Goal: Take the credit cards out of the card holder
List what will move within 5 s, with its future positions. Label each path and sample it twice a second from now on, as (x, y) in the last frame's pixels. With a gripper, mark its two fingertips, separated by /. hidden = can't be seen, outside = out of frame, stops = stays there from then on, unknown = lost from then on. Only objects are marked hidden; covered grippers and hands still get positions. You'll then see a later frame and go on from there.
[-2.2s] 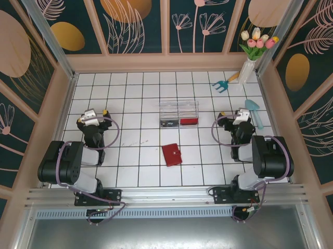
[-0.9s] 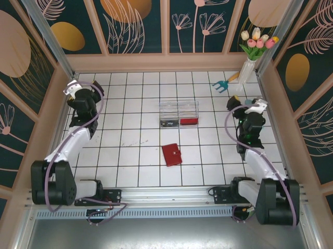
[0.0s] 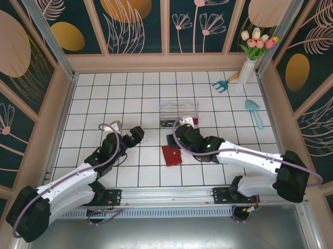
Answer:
robot's left gripper: (129, 135)/(141, 127) (127, 133)/(138, 125) (127, 133)/(138, 125) (127, 134)/(138, 126) (133, 137)/(142, 132) (152, 142)/(152, 142) (161, 146)/(162, 145) (163, 148)/(163, 148) stops
robot's right gripper: (172, 135)/(189, 130) (171, 157)/(180, 152) (171, 154)/(178, 150) (173, 152)/(174, 152) (170, 151)/(170, 151) (171, 151)/(171, 151) (170, 151)/(170, 151) (169, 151)/(169, 151) (169, 151)/(169, 151) (176, 147)/(176, 147) (173, 151)/(180, 149)

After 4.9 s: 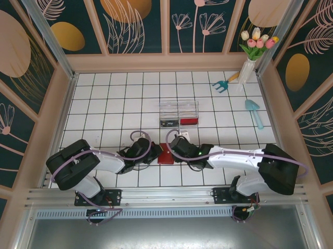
robot's left gripper: (162, 149)/(162, 149) (162, 144)/(162, 144) (160, 140)/(160, 140) (161, 143)/(161, 143) (160, 144)/(160, 144) (160, 142)/(160, 142) (161, 148)/(162, 148) (160, 148)/(161, 148) (158, 148)/(159, 147) (145, 138)/(151, 134) (147, 144)/(151, 142)
robot's right gripper: (175, 151)/(180, 149) (169, 152)/(177, 149) (164, 152)/(172, 148) (165, 154)/(172, 150) (169, 151)/(169, 151) (169, 151)/(169, 151) (169, 152)/(169, 152) (172, 150)/(172, 150) (182, 147)/(182, 147) (169, 142)/(169, 142) (183, 141)/(183, 141)

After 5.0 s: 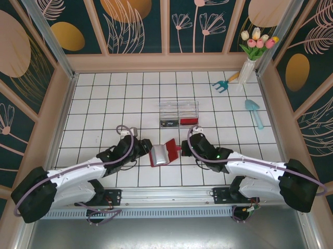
robot's left gripper: (147, 144)/(151, 142) (152, 149)/(159, 146) (162, 147)/(167, 145) (176, 148)/(181, 147) (175, 151)/(175, 151) (172, 152)/(173, 151) (157, 148)/(163, 146) (154, 151)/(161, 149) (160, 152)/(166, 150) (169, 150)/(175, 149) (176, 151)/(180, 150)
robot's right gripper: (184, 142)/(184, 142) (187, 147)/(187, 147) (186, 147)/(186, 147) (187, 144)/(193, 144) (186, 146)/(187, 146) (181, 148)/(181, 148) (180, 150)/(180, 150) (180, 150)/(180, 150) (180, 150)/(180, 150) (181, 149)/(181, 149) (186, 140)/(187, 140)

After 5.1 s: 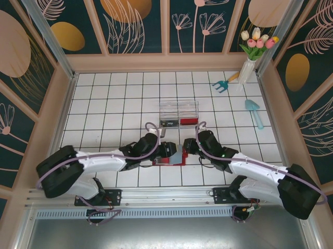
robot's left gripper: (174, 148)/(178, 147) (156, 147)/(157, 147) (158, 153)/(158, 152) (159, 152)/(159, 152) (159, 151)/(159, 151) (156, 152)/(157, 152) (155, 150)/(155, 150) (154, 156)/(155, 156) stops
robot's right gripper: (185, 141)/(187, 141) (170, 148)/(172, 148) (168, 151)/(170, 152) (169, 153)/(171, 153) (170, 153)/(170, 154) (173, 153)/(174, 153) (165, 153)/(167, 153) (166, 154)/(169, 154) stops

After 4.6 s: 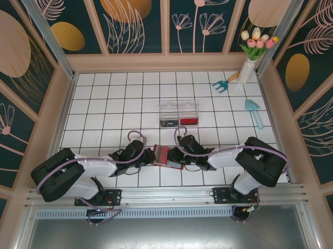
red credit card: (163, 156) (163, 155) (165, 155) (167, 155) (168, 155) (169, 155) (169, 155) (174, 150) (182, 143) (183, 127) hidden
robot's left gripper: (156, 155)/(156, 155) (156, 155)/(156, 155) (155, 155)/(155, 155) (153, 156)/(154, 156) (160, 155)/(160, 155) (162, 155)/(163, 155) (163, 155)/(163, 155) (163, 155)/(163, 155) (159, 154)/(159, 154) (142, 140)/(155, 134) (131, 137)/(145, 133)
robot's right gripper: (167, 155)/(169, 155) (167, 155)/(168, 155) (171, 154)/(171, 154) (174, 153)/(174, 153) (174, 154)/(174, 154) (173, 154)/(175, 155) (172, 153)/(174, 154) (173, 154)/(173, 154) (185, 148)/(185, 148) (187, 121)/(188, 121) (186, 125)/(186, 125)

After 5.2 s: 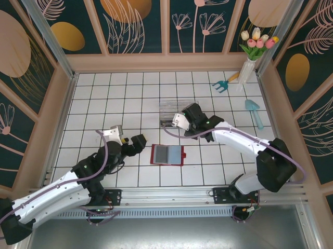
robot's left gripper: (129, 139)/(143, 135) (128, 140)/(143, 136) (129, 141)/(143, 137) (128, 142)/(143, 138) (128, 143)/(142, 139) (128, 143)/(142, 140) stops
robot's right gripper: (190, 125)/(190, 125) (192, 122)/(192, 122) (190, 121)/(190, 121) (191, 121)/(191, 121) (190, 122)/(190, 122) (189, 121)/(189, 118) (189, 118)/(189, 115) (188, 118)/(189, 111) (189, 123)/(189, 114) (188, 120)/(189, 112) (187, 117)/(189, 108)

